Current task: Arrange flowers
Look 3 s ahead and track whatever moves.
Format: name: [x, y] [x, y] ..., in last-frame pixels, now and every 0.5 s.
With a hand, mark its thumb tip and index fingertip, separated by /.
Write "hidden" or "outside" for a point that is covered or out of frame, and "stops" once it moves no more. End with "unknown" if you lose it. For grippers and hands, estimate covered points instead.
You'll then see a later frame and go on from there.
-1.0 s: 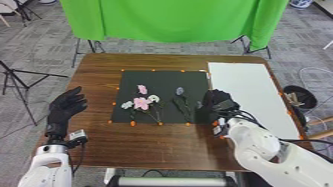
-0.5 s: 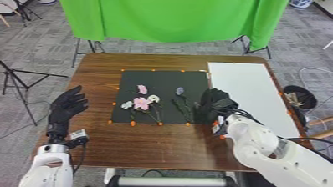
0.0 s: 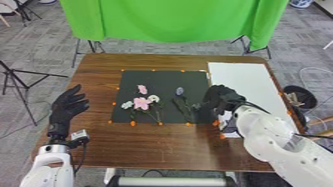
left black-gloved robot hand: [71, 99]/[80, 86] [73, 98]/[84, 86] [84, 80]/[97, 67] [88, 75]/[102, 61] [87, 84]/[99, 71] [91, 86]/[101, 73] [94, 87]/[102, 74]
right black-gloved robot hand: [207, 105]/[203, 100] [262, 42]/[243, 36] [278, 57]/[258, 39] [284, 68]/[261, 44] [274, 70]/[249, 50] [270, 71]/[247, 51] [268, 72]/[247, 52]

